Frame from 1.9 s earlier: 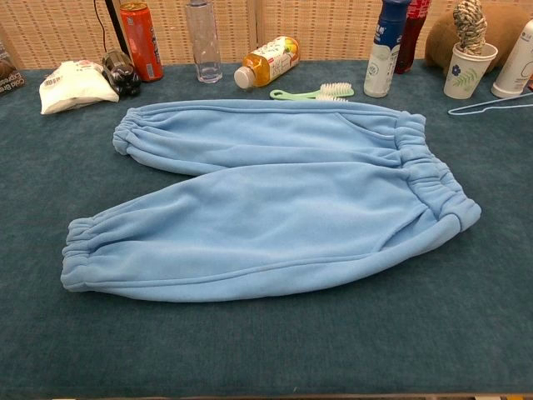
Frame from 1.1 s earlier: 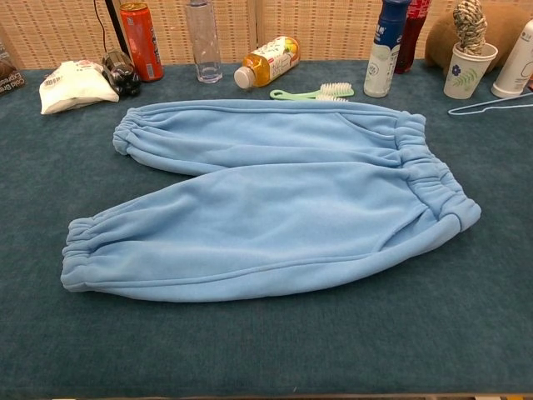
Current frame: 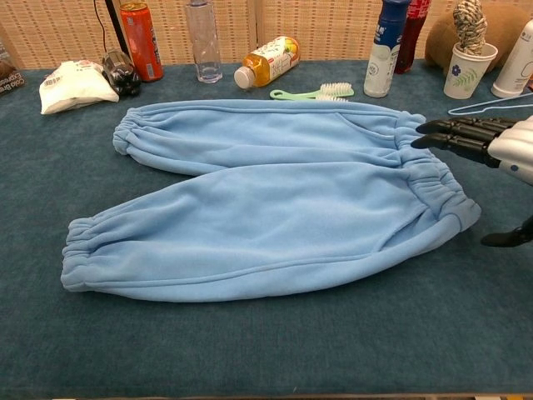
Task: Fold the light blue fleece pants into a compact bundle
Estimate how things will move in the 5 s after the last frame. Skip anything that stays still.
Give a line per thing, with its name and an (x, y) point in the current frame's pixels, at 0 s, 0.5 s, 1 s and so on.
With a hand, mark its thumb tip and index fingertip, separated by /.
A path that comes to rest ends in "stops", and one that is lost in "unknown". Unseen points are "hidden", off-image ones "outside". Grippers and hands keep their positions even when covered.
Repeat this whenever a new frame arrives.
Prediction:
light blue fleece pants: (275, 200) (275, 200) (275, 200) (272, 193) (274, 187) (276, 185) (277, 185) (278, 180) (281, 174) (283, 155) (282, 125)
left robot hand: outside outside outside outside outside (47, 300)/(117, 179) (100, 303)/(162, 199) (119, 268)/(145, 223) (122, 237)/(122, 225) (115, 181)/(111, 172) (113, 104)/(108, 94)
right robot hand: (481, 242)/(411, 145) (457, 241)/(406, 182) (436, 238)/(406, 205) (425, 192)/(407, 185) (433, 179)/(416, 171) (438, 175)/(421, 167) (438, 178)/(421, 170) (438, 175)/(421, 167) (443, 168)/(426, 159) (445, 136)/(432, 125) (435, 82)/(432, 69)

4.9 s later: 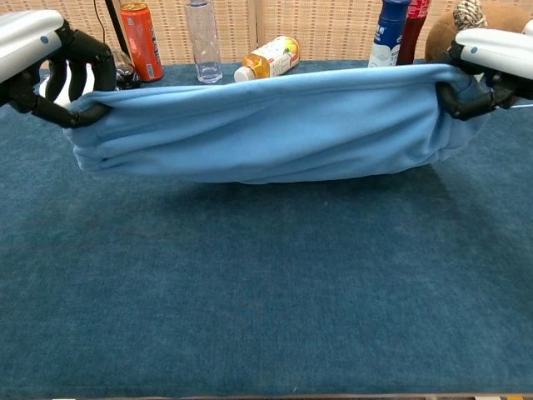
light blue fleece pants: (281, 126) (283, 121) (285, 118) (286, 124) (288, 134) (288, 134) (288, 134) (288, 134) (285, 135) (285, 136) (336, 127)
left robot hand: (109, 107)/(103, 97) (126, 97)/(120, 87) (140, 88)/(136, 78) (143, 73)/(142, 42) (106, 80)/(98, 0) outside outside outside outside outside outside
right robot hand: (440, 84)/(436, 71) (424, 75)/(420, 63) (412, 70)/(406, 59) (408, 81)/(398, 44) (438, 85)/(445, 10) (470, 111)/(455, 28) (453, 156)/(404, 73) (429, 164)/(382, 89) (418, 154)/(382, 92) (414, 139)/(393, 94) (470, 117)/(449, 73)

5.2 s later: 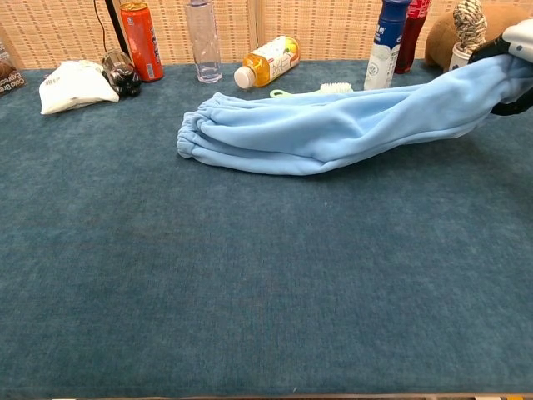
light blue fleece pants: (356, 124) (322, 128) (293, 128) (275, 121) (272, 120) (272, 120) (272, 120) (272, 120) (271, 121) (267, 124) (265, 125)
left robot hand: outside outside outside outside outside outside (72, 102)/(86, 0) (182, 98)/(236, 8) (216, 138)/(281, 69) (200, 156)/(257, 84) (197, 165)/(248, 92)
right robot hand: (491, 110)/(469, 66) (429, 93)/(396, 49) (341, 97)/(306, 54) (286, 87)/(252, 40) (270, 94)/(230, 5) (372, 62)/(366, 0) outside outside outside outside outside

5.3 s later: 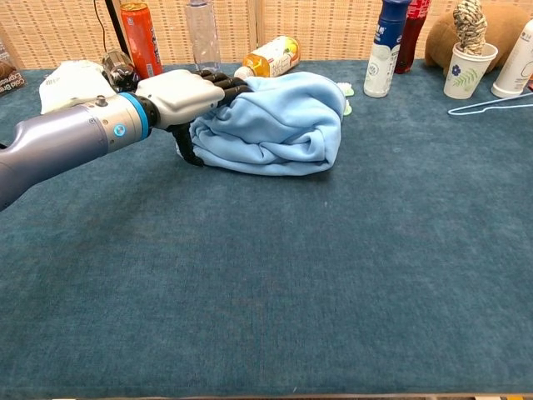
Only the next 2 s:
light blue fleece pants: (266, 125) (267, 124) (270, 124) (192, 93) (89, 96)
light green cleaning brush: (313, 101) (313, 101) (313, 101) (304, 100) (297, 99)
left robot hand: (203, 164)/(253, 92) (205, 152)/(248, 97) (210, 147)/(251, 93) (132, 101)/(169, 47) outside

